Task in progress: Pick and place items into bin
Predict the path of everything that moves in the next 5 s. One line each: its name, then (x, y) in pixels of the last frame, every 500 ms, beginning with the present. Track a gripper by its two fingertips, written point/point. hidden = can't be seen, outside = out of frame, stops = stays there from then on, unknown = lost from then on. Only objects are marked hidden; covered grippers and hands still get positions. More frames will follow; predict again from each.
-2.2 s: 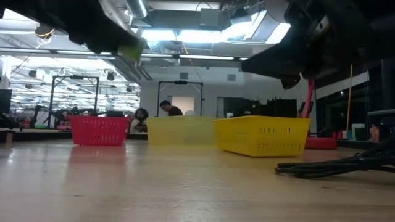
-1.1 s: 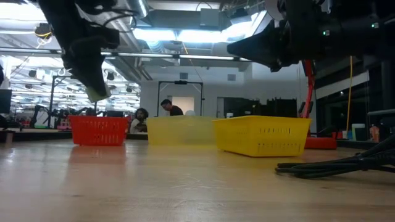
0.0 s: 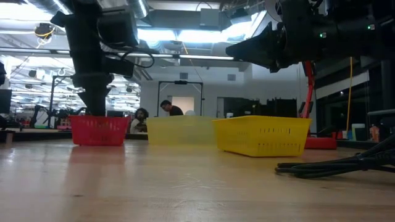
robot's left gripper: (102, 121)/(101, 124) (110, 101)/(109, 102) (119, 45)/(118, 44) (98, 13)/(98, 13) (103, 20)/(103, 20) stops
robot's right gripper: (227, 54)/(227, 54) (227, 54)/(227, 54) (227, 54)/(227, 54) (226, 49)/(226, 49) (225, 63)/(225, 63) outside (346, 28)/(346, 28) (372, 52)/(369, 55) (383, 48)/(365, 66) (393, 99)/(370, 106) (376, 174)/(363, 163)

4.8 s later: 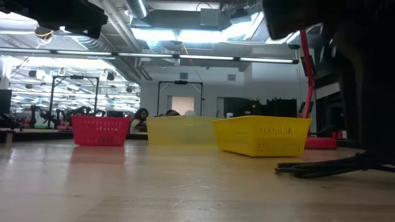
bundled black power cable: (353, 162) (353, 162) (356, 162) (338, 116) (302, 64) (278, 64) (259, 37) (247, 35) (231, 47) (217, 67) (209, 89)
robot's left gripper: (104, 19)/(104, 19) (104, 19)/(103, 19) (103, 20)/(103, 20) (103, 20)/(103, 20) (103, 22)/(102, 22) (94, 20)/(94, 20) (97, 18)/(97, 18) (98, 20)/(97, 19) (102, 23)/(101, 22) (102, 23)/(101, 22) (106, 28)/(105, 28)
robot's right gripper: (376, 153)/(361, 146) (375, 183)/(363, 170) outside (387, 166)/(385, 165) (309, 80)/(308, 80) (265, 79)/(264, 80) (247, 35)/(247, 37) (243, 25)/(242, 26) (221, 55)/(222, 55) (208, 77)/(209, 77) (203, 93)/(204, 93)

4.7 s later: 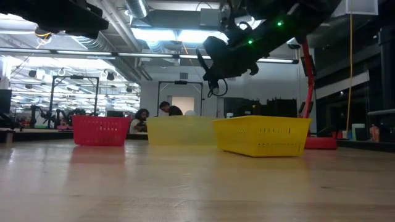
bundled black power cable: (212, 75) (207, 99) hidden hidden hidden hidden hidden hidden hidden hidden hidden
robot's left gripper: (105, 25)/(104, 24) (108, 29)/(107, 29) (115, 37)/(115, 37) (117, 38)/(116, 38) (121, 40)/(121, 40) (113, 35)/(113, 34) (102, 31)/(102, 31) (105, 42)/(105, 42) (108, 54)/(108, 54) (109, 60)/(109, 60) (109, 60)/(109, 60)
robot's right gripper: (206, 79)/(206, 79) (203, 102)/(204, 102) (205, 116)/(206, 115) (204, 114)/(208, 112) (205, 92)/(206, 92) (225, 69)/(225, 69) (254, 39)/(254, 39) (280, 32)/(280, 32) (297, 30)/(297, 30) (300, 36)/(300, 36) (316, 43)/(316, 43)

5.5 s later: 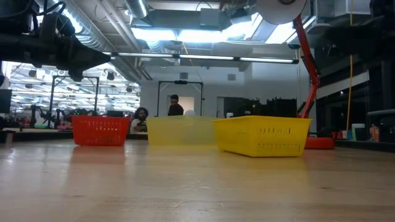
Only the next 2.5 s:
robot's right gripper: (324, 34)/(324, 34) (327, 36)/(327, 36) (327, 50)/(327, 50) (327, 45)/(327, 45) stops

